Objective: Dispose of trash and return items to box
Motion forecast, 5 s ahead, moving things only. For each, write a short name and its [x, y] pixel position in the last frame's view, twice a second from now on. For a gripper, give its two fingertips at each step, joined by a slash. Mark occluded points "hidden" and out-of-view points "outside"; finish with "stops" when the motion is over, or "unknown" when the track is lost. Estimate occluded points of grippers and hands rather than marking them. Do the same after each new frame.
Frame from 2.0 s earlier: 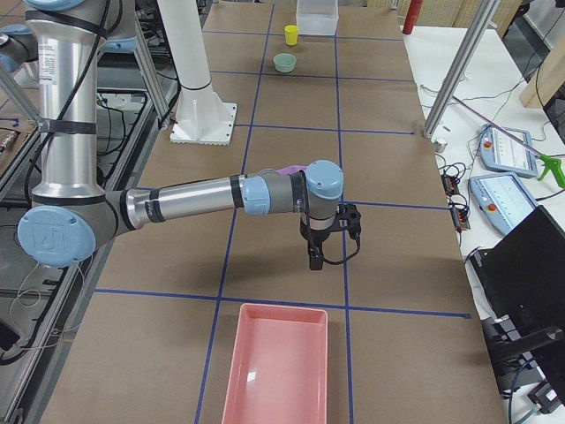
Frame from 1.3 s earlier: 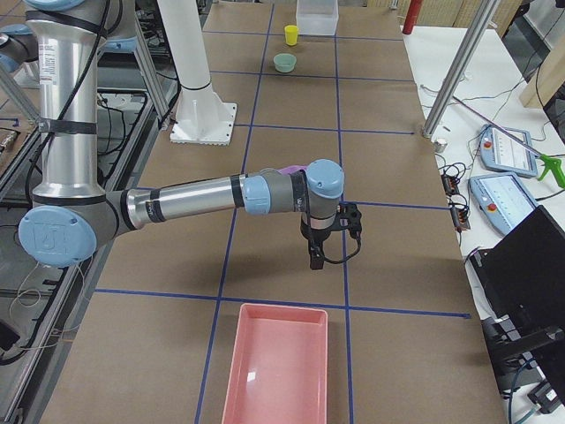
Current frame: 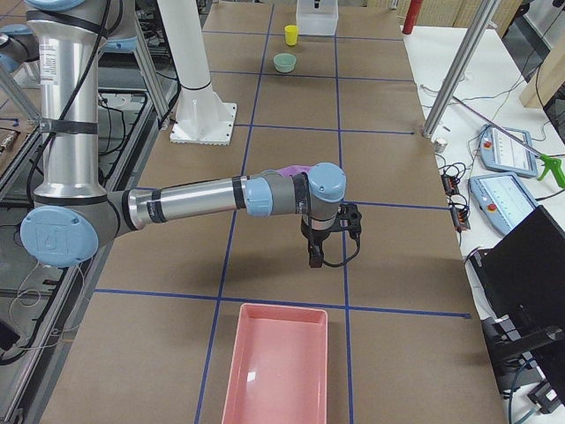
yellow cup: [291, 35] [291, 35] [291, 35] [291, 35] [291, 35] [291, 35] [293, 33] [294, 29] [296, 24] [302, 19] [311, 12]
robot's left gripper: outside/[324, 4] [313, 9]/[312, 17] [309, 22]/[308, 30] [307, 25]/[306, 34] [305, 26]/[304, 34] [303, 27]/[303, 35] [302, 29]/[302, 36] [301, 33]/[301, 33] [300, 28]/[300, 28] [324, 1]/[324, 1] outside

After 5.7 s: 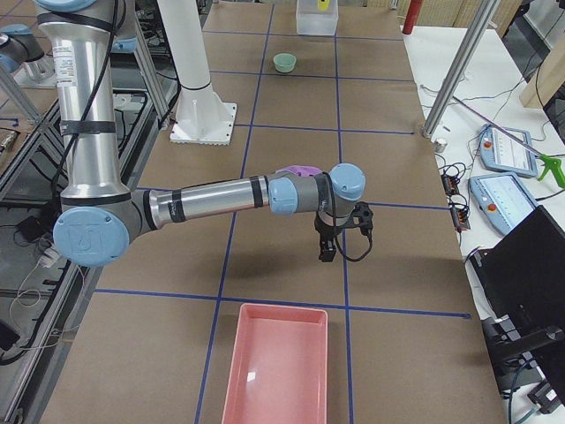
robot's left gripper: outside outside [333, 1]/[333, 1] [332, 2]/[332, 3] [332, 4]/[332, 6] [337, 2]/[335, 7] outside/[336, 2] [319, 22]/[317, 30] [303, 40]/[300, 48] [298, 49]/[296, 57] [296, 55]/[295, 58]
robot's right gripper: [319, 231]/[322, 258] [318, 231]/[322, 258] [318, 231]/[321, 258] [318, 231]/[321, 258] [317, 231]/[321, 258] [317, 231]/[321, 258] [317, 231]/[321, 258] [317, 232]/[320, 259] [318, 227]/[322, 253] [322, 213]/[326, 238] [324, 200]/[327, 223]

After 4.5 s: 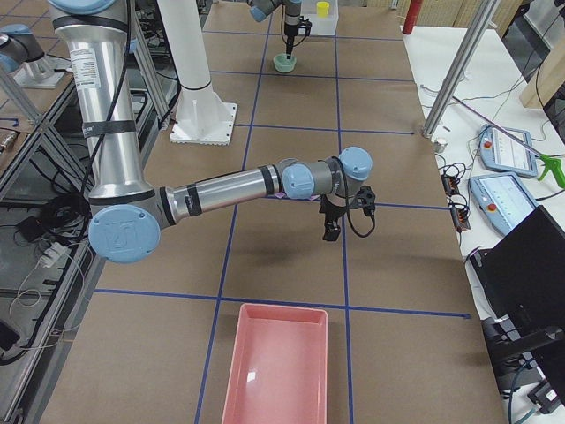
pale green bowl: [284, 63] [286, 62] [292, 52] [308, 24] [318, 7] [320, 6] [321, 8] [321, 14] [322, 18] [322, 22] hidden
robot's left gripper: [299, 49]/[296, 56] [296, 55]/[296, 58] [300, 46]/[300, 47] [316, 15]/[316, 15] outside outside outside [331, 5]/[331, 5] [329, 10]/[329, 10] [335, 6]/[335, 8] outside/[345, 1]
robot's right gripper: [322, 214]/[326, 239] [324, 201]/[327, 224] [322, 196]/[326, 218] [320, 194]/[325, 216] [320, 191]/[324, 213] [319, 191]/[323, 213] [319, 191]/[323, 213] [319, 191]/[323, 213] [318, 193]/[322, 215] [315, 189]/[318, 210] [308, 176]/[306, 195]

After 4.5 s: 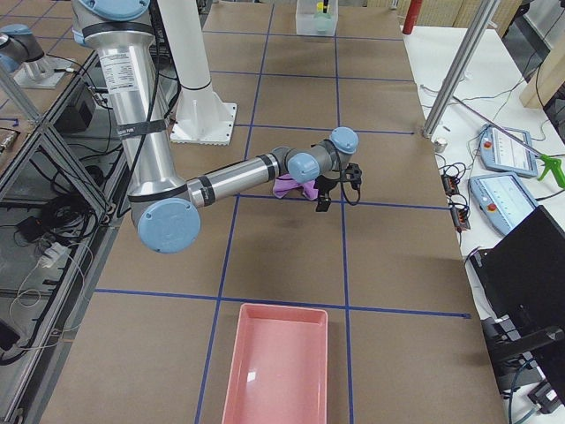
purple cloth: [302, 182] [302, 182] [302, 182] [302, 181] [302, 189] [301, 216] [301, 243] [288, 288] [271, 342] [276, 376] [276, 373]
robot's left gripper: [335, 6]/[334, 9] outside/[345, 1] outside/[347, 2] outside/[345, 3] outside/[342, 3] [342, 0]/[343, 4] [339, 13]/[340, 19] [338, 18]/[339, 24] [338, 18]/[339, 24] [338, 18]/[339, 24] [340, 14]/[339, 21]
robot's right gripper: [316, 190]/[318, 211] [309, 176]/[307, 196] [306, 168]/[302, 187] [307, 168]/[302, 182] [303, 173]/[302, 175] [309, 171]/[308, 171] [310, 211]/[310, 212] [294, 275]/[294, 276] [277, 323]/[277, 324] [276, 346]/[276, 356] [297, 313]/[297, 348]

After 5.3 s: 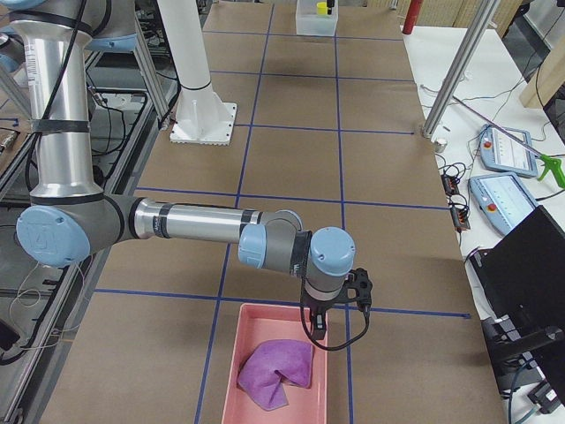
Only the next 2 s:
robot's left gripper: [341, 3]/[337, 10] outside outside outside outside
robot's right gripper: [313, 296]/[315, 331] [318, 284]/[321, 316] [318, 282]/[321, 314] [325, 276]/[328, 308] [326, 275]/[331, 307]

